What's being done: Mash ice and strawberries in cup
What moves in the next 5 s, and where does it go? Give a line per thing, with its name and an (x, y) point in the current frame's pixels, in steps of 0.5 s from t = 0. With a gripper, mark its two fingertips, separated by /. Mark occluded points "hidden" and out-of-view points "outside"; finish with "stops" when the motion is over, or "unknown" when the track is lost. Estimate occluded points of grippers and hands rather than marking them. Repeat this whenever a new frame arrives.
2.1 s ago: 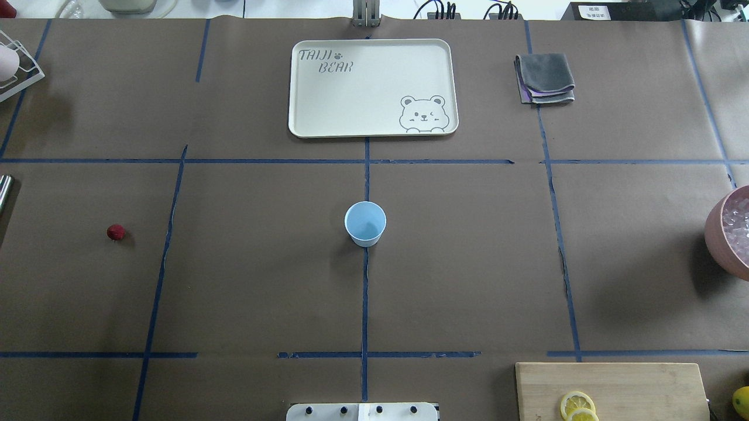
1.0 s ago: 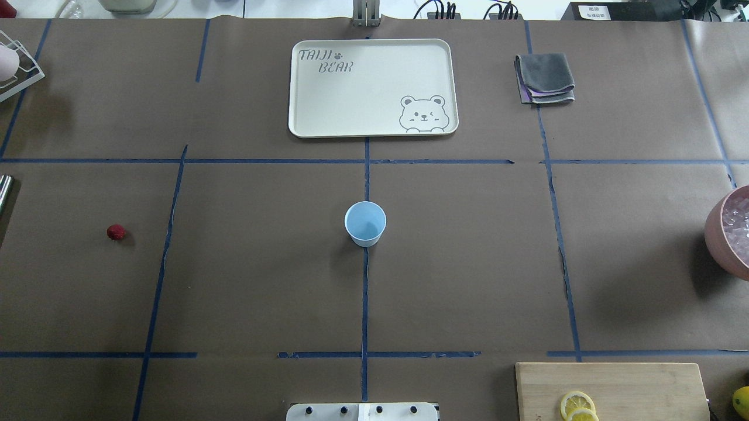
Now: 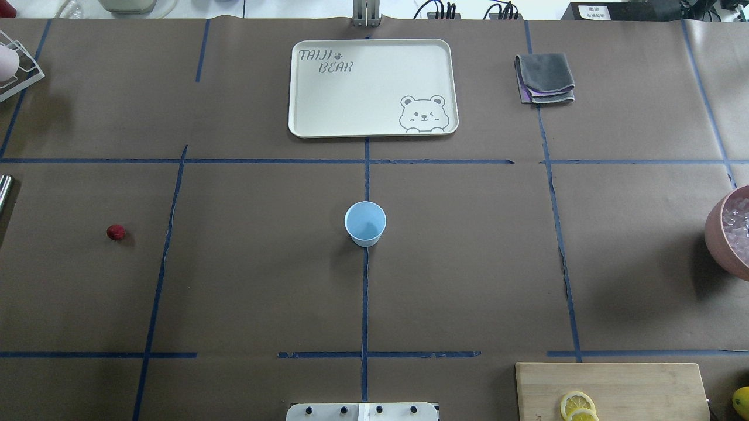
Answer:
clear ice cube: hidden hidden hidden hidden hidden (704, 226) (618, 204) (462, 200) (385, 206) (373, 218) (366, 229)
robot's right gripper: outside outside (748, 249)/outside (748, 252)/outside outside (724, 222)/(738, 225) (593, 200)/(605, 207) (427, 196)/(439, 204) (367, 202)/(379, 211) (363, 209)/(376, 217) (355, 199)/(389, 223)

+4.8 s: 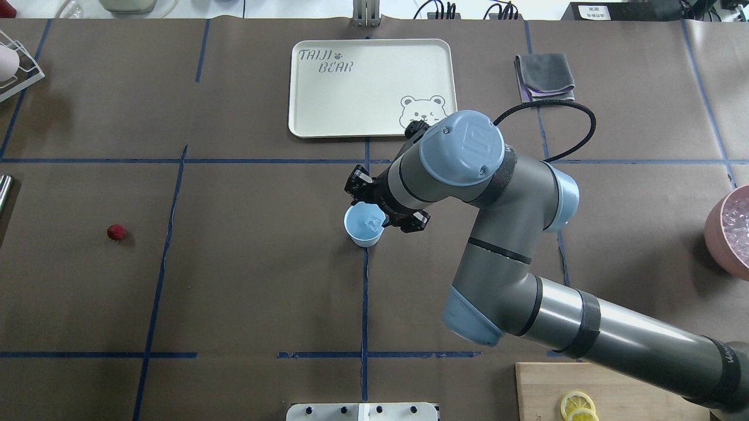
clear ice cube: hidden hidden hidden hidden hidden hidden hidden hidden (740, 233) (728, 219) (715, 206)
robot's right gripper: (358, 204)/(383, 221) (386, 190)/(424, 218) (561, 175)/(604, 197) (716, 210)/outside outside outside (737, 230)/outside (733, 232)/outside (737, 232)/outside (744, 227)/outside (708, 205)/(720, 204)

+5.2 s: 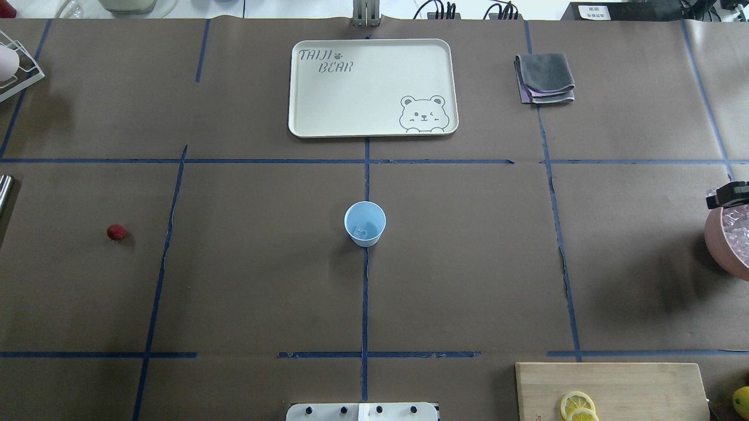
clear ice cube: (714, 205) (579, 197) (405, 208) (365, 214) (367, 224) stops
robot's right gripper: (661, 199)/(674, 200) (509, 196)/(521, 203) (389, 208)/(402, 216) (356, 207)/(368, 214) (345, 204)/(378, 225) (437, 180)/(479, 205) (624, 194)/(671, 206) outside outside outside outside

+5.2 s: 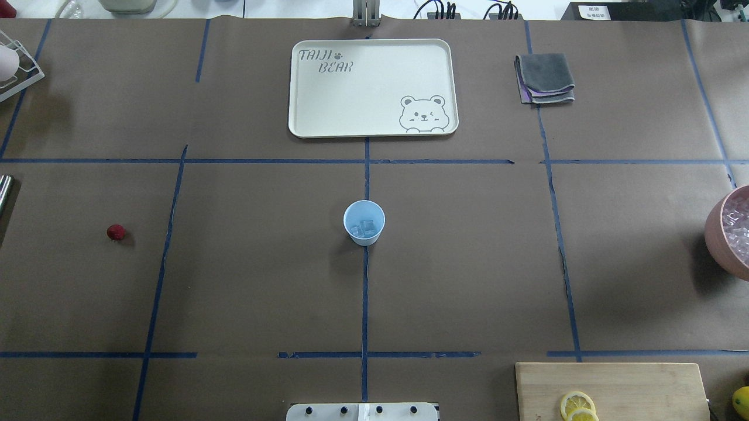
clear ice cube: hidden hidden hidden (675, 186) (504, 193) (425, 202) (375, 212) (365, 219) stops
robot's left gripper: outside outside outside outside outside outside outside outside outside (31, 224)/(75, 226) (88, 233)/(132, 236)
robot's right gripper: outside outside outside (674, 182)/(686, 188) (495, 185)/(506, 195) (376, 200)/(386, 210) (363, 207)/(374, 217) (357, 192)/(390, 223) (449, 171)/(487, 204) (546, 171)/(588, 197) (556, 171)/(599, 196)

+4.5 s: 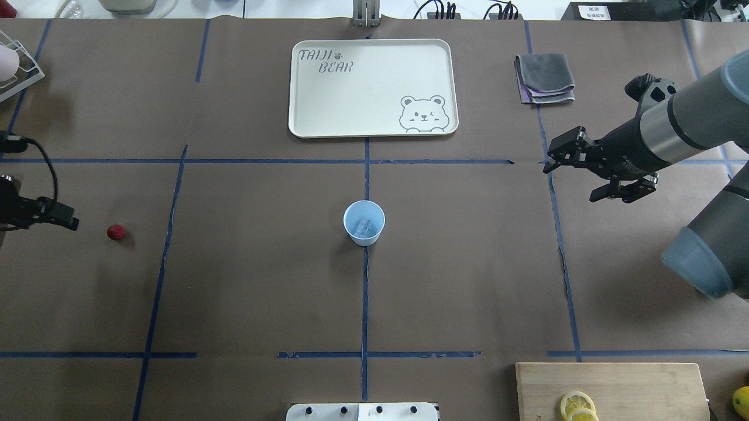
red strawberry: (116, 233) hidden hidden hidden hidden hidden hidden (346, 227) (360, 222) (364, 222) (367, 221)
robot's left gripper: (28, 224)/(72, 226) (88, 233)/(131, 236) (93, 235)/(136, 238) (94, 234)/(136, 238) (103, 235)/(132, 237) (164, 213)/(178, 213) (301, 224)/(314, 221) (344, 232)/(358, 228) (354, 223)/(368, 219) (355, 217)/(374, 212) (326, 215)/(367, 204)
robot's right gripper: (545, 171)/(587, 197) (556, 171)/(599, 196) (556, 170)/(599, 195) (556, 170)/(599, 195) (556, 170)/(599, 195) (557, 169)/(600, 194) (563, 166)/(605, 192) (564, 166)/(607, 191) stops

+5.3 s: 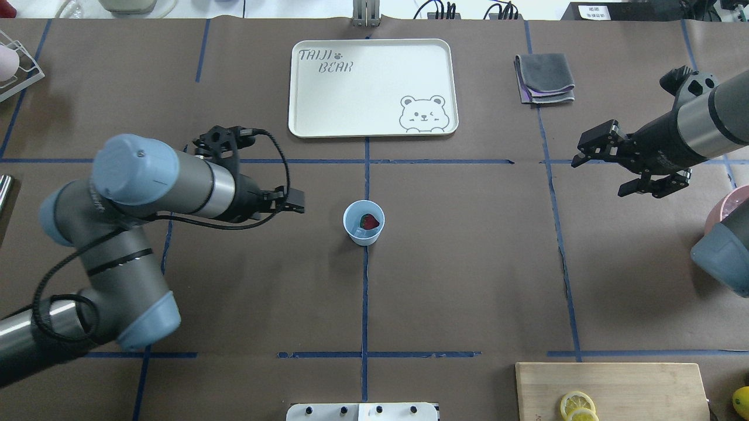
steel muddler with black tip: (1, 201) (1, 201) (1, 201) (1, 201) (1, 201) (1, 201) (1, 201) (1, 201) (1, 203) (38, 208) (75, 193)
robot's left gripper: (264, 214)/(304, 208) (119, 193)/(159, 195) (1, 176)/(40, 182) outside/(19, 192) outside/(17, 194) outside/(17, 199) outside/(15, 203) outside/(14, 205) (1, 206)/(15, 207) (43, 190)/(54, 190) (168, 171)/(177, 175)
robot's right gripper: (574, 165)/(617, 191) (589, 157)/(632, 185) (626, 149)/(670, 173) (633, 145)/(677, 170) stops

